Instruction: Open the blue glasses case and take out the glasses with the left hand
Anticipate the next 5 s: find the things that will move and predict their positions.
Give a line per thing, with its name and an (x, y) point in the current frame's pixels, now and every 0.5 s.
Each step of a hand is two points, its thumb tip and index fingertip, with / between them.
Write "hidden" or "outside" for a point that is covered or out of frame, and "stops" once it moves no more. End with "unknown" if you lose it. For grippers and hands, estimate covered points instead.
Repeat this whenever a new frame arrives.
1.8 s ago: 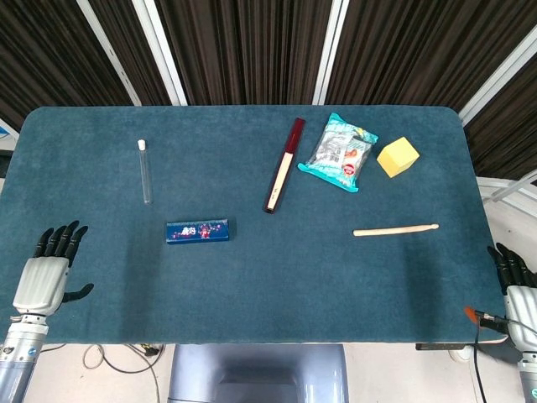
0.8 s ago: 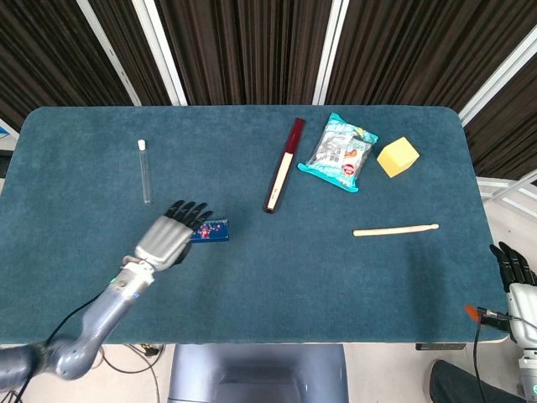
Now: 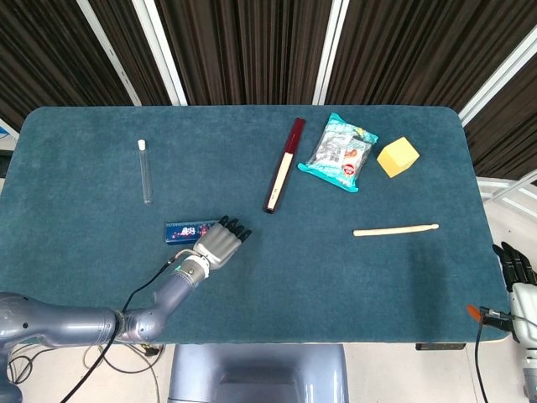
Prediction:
blue glasses case: (196, 232) (169, 244) (160, 247) (158, 248) (158, 246) stops
left hand: (233, 249)/(250, 232) (200, 254)/(217, 236) (176, 269)/(198, 232) (159, 271)/(179, 222) (150, 257)/(161, 211) (147, 253)/(159, 209) (144, 250)/(162, 207) (141, 247)/(163, 208) (138, 248)/(160, 210) stops

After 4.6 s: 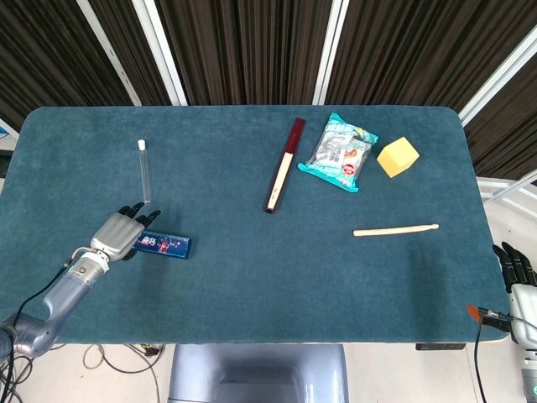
blue glasses case: (159, 243) (159, 243) (161, 242) (163, 239) (166, 236) (167, 231) (168, 227) (168, 227) (167, 228) (164, 243) (169, 268)
wire-frame glasses: hidden hidden hidden hidden hidden (167, 240) (167, 240) (167, 240) (167, 241) (169, 249) (179, 263)
left hand: (136, 249)/(159, 212) (139, 248)/(160, 214) (141, 246)/(161, 214) (144, 243)/(164, 212) (148, 234)/(165, 203) (151, 222)/(164, 189) (145, 231)/(157, 193) (134, 259)/(149, 221) (133, 268)/(146, 236) (140, 288)/(153, 259) (171, 302)/(188, 272)

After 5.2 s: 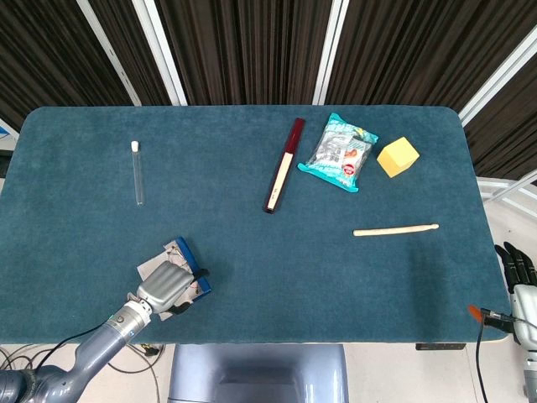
blue glasses case: (175, 279) (175, 279) (174, 281) (172, 288) (175, 287) (175, 287) (175, 287) (175, 288) (175, 289) (171, 288) (166, 262)
wire-frame glasses: (185, 269) (185, 269) (181, 270) (172, 274) (171, 274) (171, 274) (171, 274) (172, 275) (172, 275) (170, 273) (165, 246)
left hand: (189, 304)/(207, 272) (183, 280)/(201, 245) (165, 274)/(179, 241) (138, 283)/(150, 252) (141, 275)/(150, 247) (158, 272)/(164, 249) (165, 271)/(168, 254) (166, 270)/(169, 257) (167, 270)/(169, 258) (165, 267)/(169, 256) (162, 242)/(165, 231)

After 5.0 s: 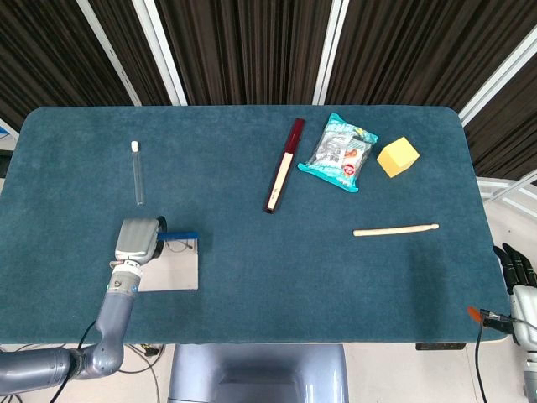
blue glasses case: (166, 262) (163, 241) (157, 244) (160, 241) (170, 240) stops
wire-frame glasses: (165, 246) (166, 232) (160, 245) (162, 242) (178, 269) stops
left hand: (162, 242)/(165, 231) (160, 225)/(165, 207) (154, 228)/(159, 209) (158, 222)/(162, 208) (167, 222)/(172, 209) (162, 225)/(165, 208) (160, 236)/(161, 215) (171, 267)/(173, 253) (174, 269)/(174, 257) (176, 269)/(177, 259) (179, 267)/(179, 262)

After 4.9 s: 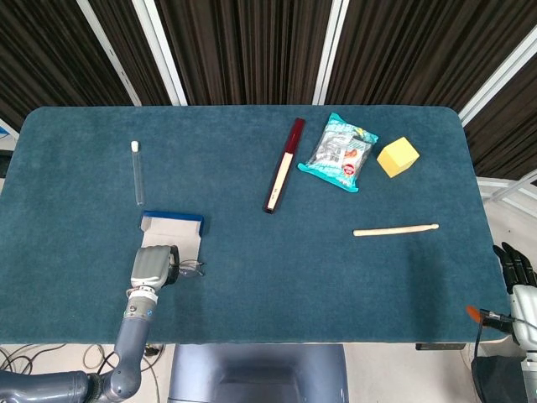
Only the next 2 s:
wire-frame glasses: (178, 269) (185, 266) (222, 262) (246, 259) (246, 259)
left hand: (177, 268)/(178, 263) (185, 266)/(185, 261) (221, 261)/(222, 256) (241, 266)/(243, 245) (209, 263)/(212, 229)

